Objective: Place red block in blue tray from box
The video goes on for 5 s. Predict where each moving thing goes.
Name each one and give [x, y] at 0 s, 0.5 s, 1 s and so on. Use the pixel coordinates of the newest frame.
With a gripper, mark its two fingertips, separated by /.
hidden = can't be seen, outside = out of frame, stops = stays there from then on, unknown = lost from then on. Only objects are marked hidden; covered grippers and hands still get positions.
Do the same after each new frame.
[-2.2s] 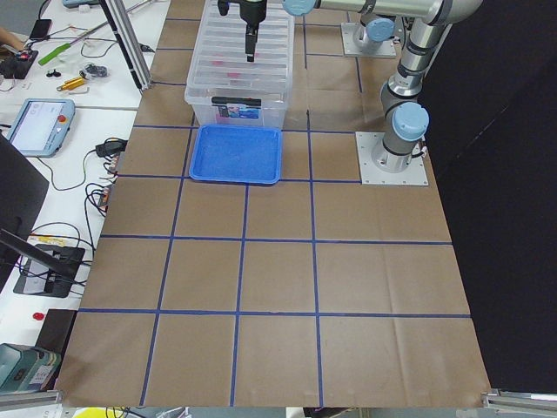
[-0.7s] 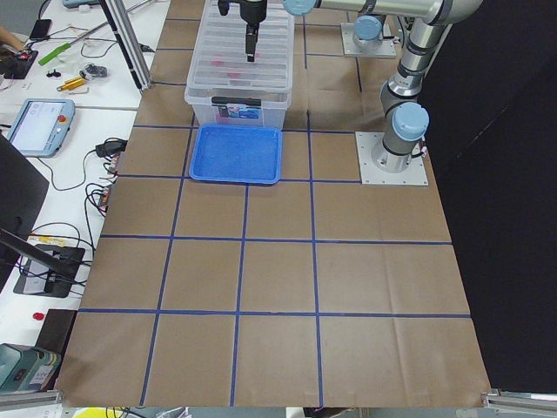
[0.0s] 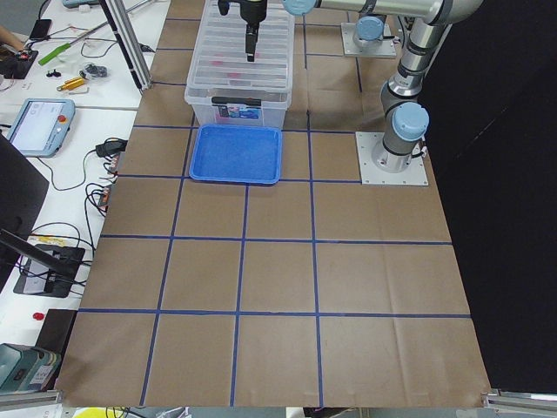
clear plastic box lid: [245, 40] [245, 35] [246, 31] [248, 18] stops
black robot gripper: [251, 62]/[252, 55] [251, 62]/[252, 55] [251, 62]/[252, 55] [251, 63]/[252, 56] [242, 65]/[253, 55] [235, 69]/[255, 57] [237, 84]/[254, 75] [238, 98]/[253, 91] [237, 103]/[249, 100] [235, 99]/[246, 94] [233, 95]/[243, 89]

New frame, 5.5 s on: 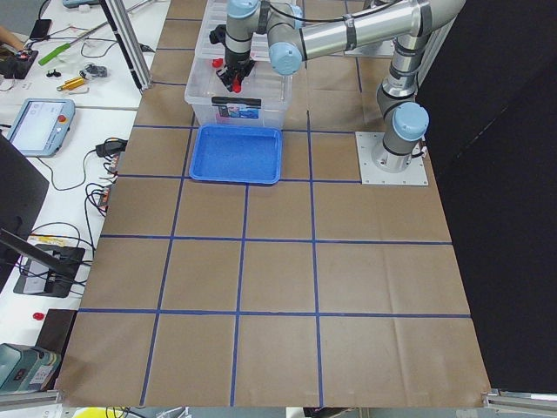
clear plastic box lid: [248, 17] [248, 17] [248, 17] [248, 17] [248, 19] [247, 21] [246, 29] [245, 37] stops
red block: [236, 85] [236, 115] [237, 145] [236, 154] stops
black robot gripper: [231, 91]/[240, 84] [231, 118]/[241, 115] [231, 146]/[243, 145] [230, 154]/[242, 154] [228, 137]/[247, 134] [226, 119]/[252, 113] [239, 96]/[257, 83] [253, 75]/[261, 56] [253, 66]/[259, 52] [254, 57]/[257, 48] [255, 52]/[256, 45]

